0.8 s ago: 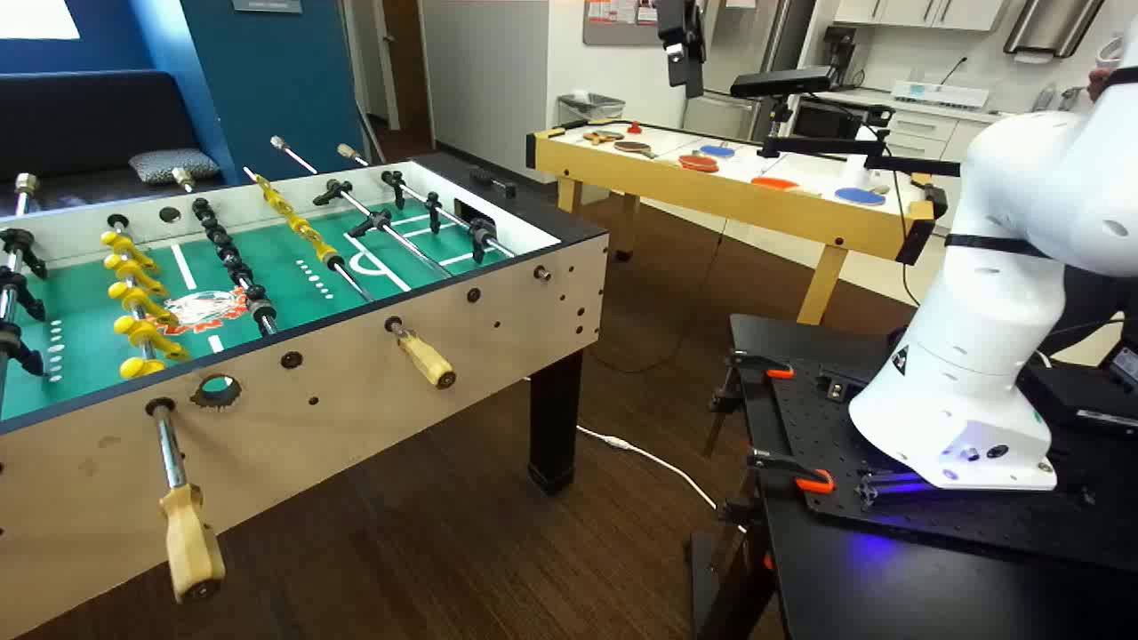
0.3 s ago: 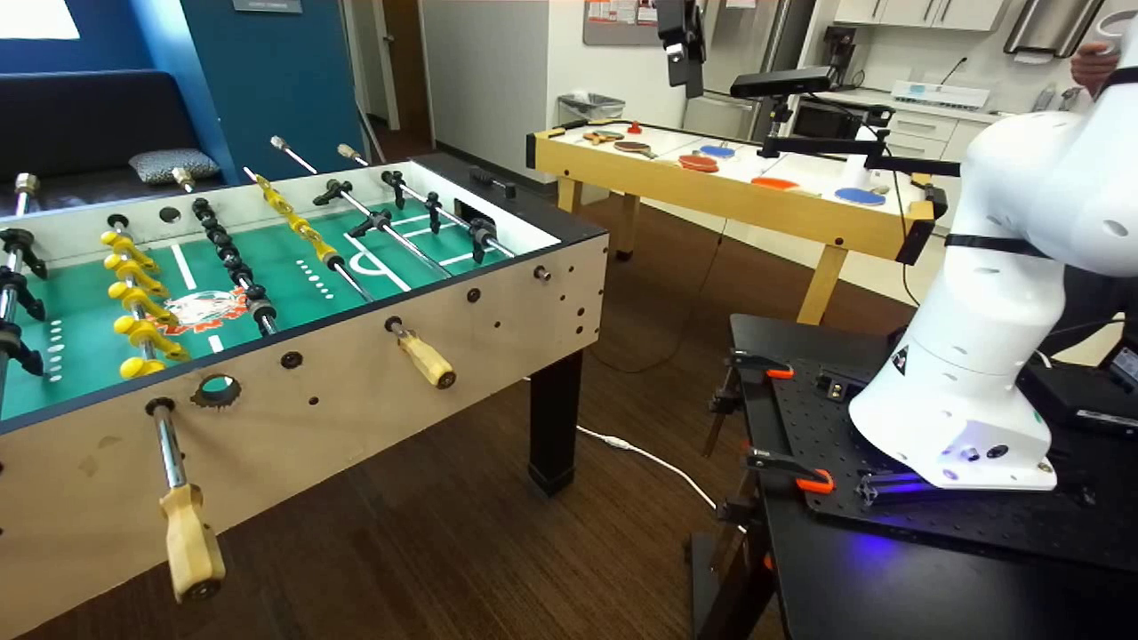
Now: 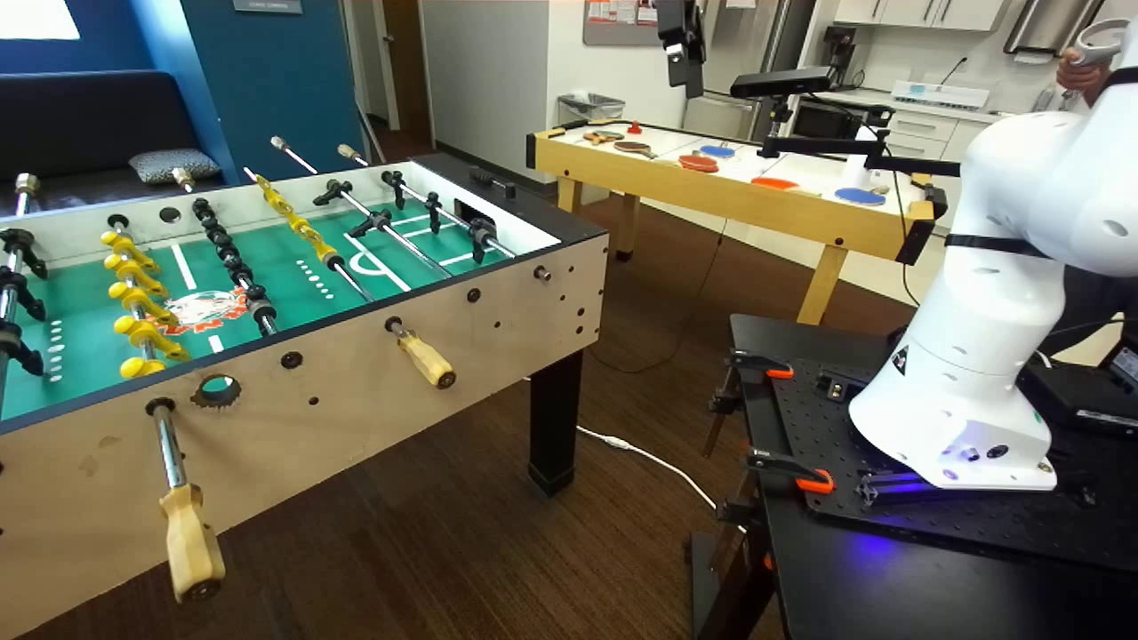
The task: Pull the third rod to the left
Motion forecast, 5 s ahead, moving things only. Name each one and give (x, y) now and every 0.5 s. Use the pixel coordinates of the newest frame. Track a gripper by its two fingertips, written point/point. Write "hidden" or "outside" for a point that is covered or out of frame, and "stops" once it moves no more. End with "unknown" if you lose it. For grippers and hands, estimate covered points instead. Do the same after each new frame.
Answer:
gripper: (690, 97)/(677, 86) (622, 117)/(599, 107) (530, 210)/(495, 212) (505, 275)/(468, 283) (502, 277)/(465, 286) (476, 304)/(434, 316) (466, 323)/(423, 336) (455, 334)/(412, 347) (433, 352)/(412, 358) (431, 355)/(411, 360) (433, 363)/(414, 369)

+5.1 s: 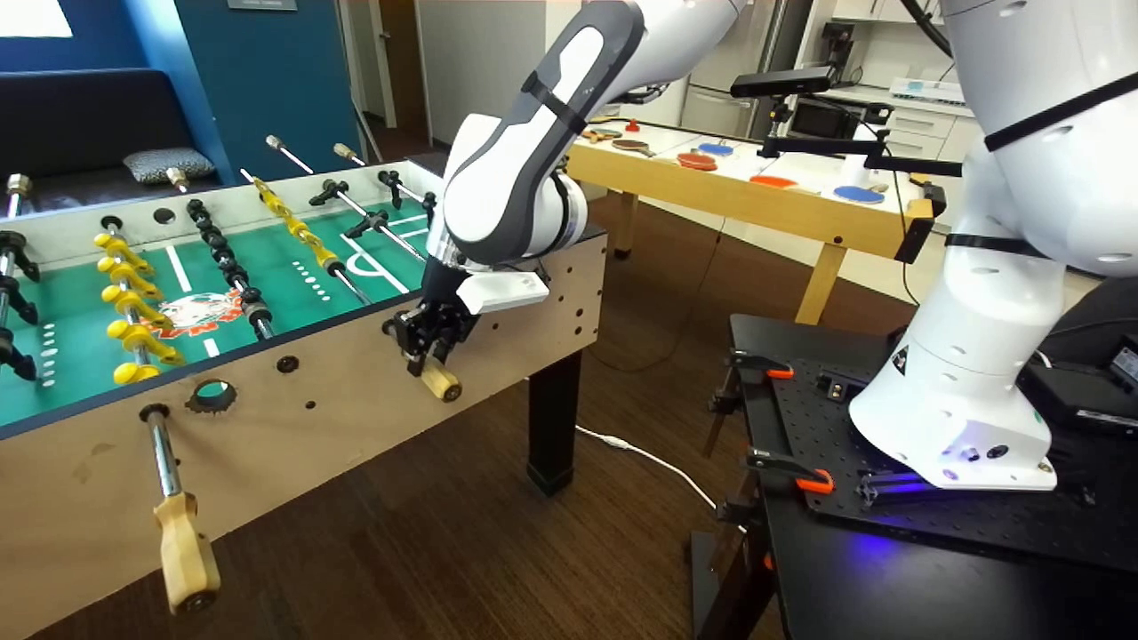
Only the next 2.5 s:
foosball rod with wooden handle and yellow players: (350, 286) (367, 303) (381, 314) (393, 324) stops
gripper: (435, 365)/(416, 371) (460, 390)/(440, 398) (478, 408)/(459, 417) (491, 414)/(456, 432) (508, 368)/(457, 389) (550, 290)/(498, 305)

